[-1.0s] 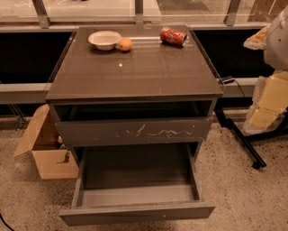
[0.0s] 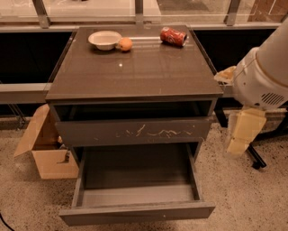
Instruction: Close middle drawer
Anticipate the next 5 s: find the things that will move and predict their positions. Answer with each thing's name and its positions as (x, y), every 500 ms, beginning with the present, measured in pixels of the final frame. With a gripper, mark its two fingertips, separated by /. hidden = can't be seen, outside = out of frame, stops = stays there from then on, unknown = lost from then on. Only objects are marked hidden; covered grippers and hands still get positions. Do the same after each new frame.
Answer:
robot gripper: (215, 78)/(232, 156) (205, 92)/(221, 167) (200, 102)/(216, 177) (187, 134)/(206, 207) (176, 161)/(198, 229) (170, 187)/(185, 228) (170, 209)/(174, 220) (165, 217)/(169, 225) (161, 224)/(163, 229) (158, 225)/(160, 229) (157, 223)/(160, 228)

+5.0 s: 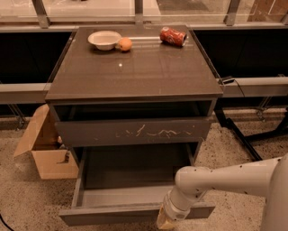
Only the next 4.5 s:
gray wooden drawer: (137, 185) (137, 183) (137, 178) (137, 173) (136, 166) (136, 161) (136, 157) (136, 154) (136, 148) (136, 148)
robot gripper: (157, 223)/(160, 228) (158, 222)/(160, 226) (158, 211)/(166, 229) (159, 198)/(172, 228) (164, 190)/(173, 219) (169, 182)/(176, 211) (174, 175)/(180, 207) (179, 168)/(184, 203) (184, 161)/(188, 200) (187, 162)/(192, 201)

